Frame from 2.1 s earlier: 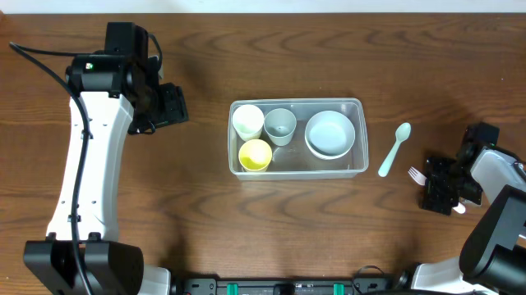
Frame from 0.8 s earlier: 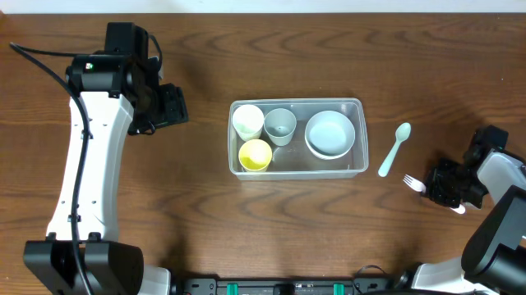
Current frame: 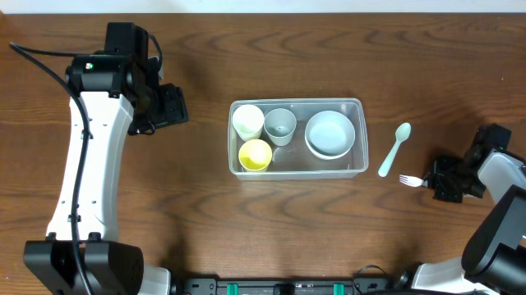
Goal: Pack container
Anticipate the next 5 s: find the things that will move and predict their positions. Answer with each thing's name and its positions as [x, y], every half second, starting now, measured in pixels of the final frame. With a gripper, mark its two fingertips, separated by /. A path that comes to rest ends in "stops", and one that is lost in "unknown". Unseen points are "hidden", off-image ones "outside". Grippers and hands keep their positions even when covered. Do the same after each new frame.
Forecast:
pale pink plastic fork: [432, 184] [427, 145] [358, 108] [318, 118] [310, 145] [306, 163] stops
robot's right gripper: [425, 183]/[425, 184] [418, 162]/[418, 163] [350, 96]/[351, 95] [311, 136]/[312, 135] [310, 156]/[315, 135] [307, 139]/[314, 123] [407, 78]/[430, 83] [390, 132]/[414, 146] [386, 138]/[409, 152] [386, 139]/[409, 153] [392, 143]/[403, 150]

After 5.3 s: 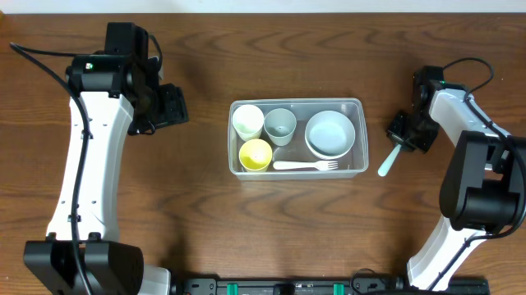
mint green plastic spoon: [397, 149] [369, 128] [339, 105] [310, 142] [304, 157] stops
robot's left gripper: [154, 124]/[183, 116] [154, 124]/[184, 116] [154, 123]/[184, 115] [154, 123]/[184, 115] [154, 123]/[184, 115] [176, 96]/[220, 101] [172, 104]/[216, 110] [145, 144]/[197, 148] [138, 199]/[186, 198] stops
robot's right gripper: [396, 146]/[399, 148] [394, 144]/[396, 145] [347, 81]/[350, 79] [304, 144]/[307, 135] [299, 132]/[309, 114] [368, 72]/[411, 75] [387, 84]/[430, 92] [404, 127]/[454, 138] [393, 178]/[439, 190] stops

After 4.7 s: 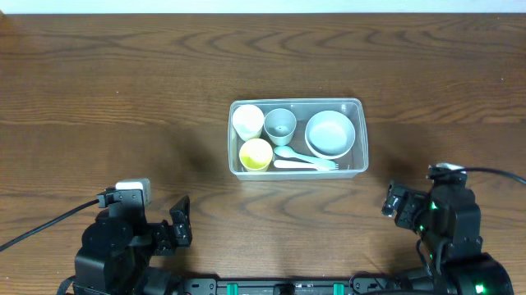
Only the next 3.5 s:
robot's left gripper: [138, 200]/[186, 198] [138, 200]/[186, 198] [138, 199]/[186, 198] [138, 199]/[186, 198] [137, 206]/[185, 204] [133, 211]/[175, 201] [135, 171]/[179, 169] [135, 167]/[180, 166]
robot's right gripper: [391, 182]/[436, 194] [388, 176]/[432, 182] [383, 163]/[428, 164] stops

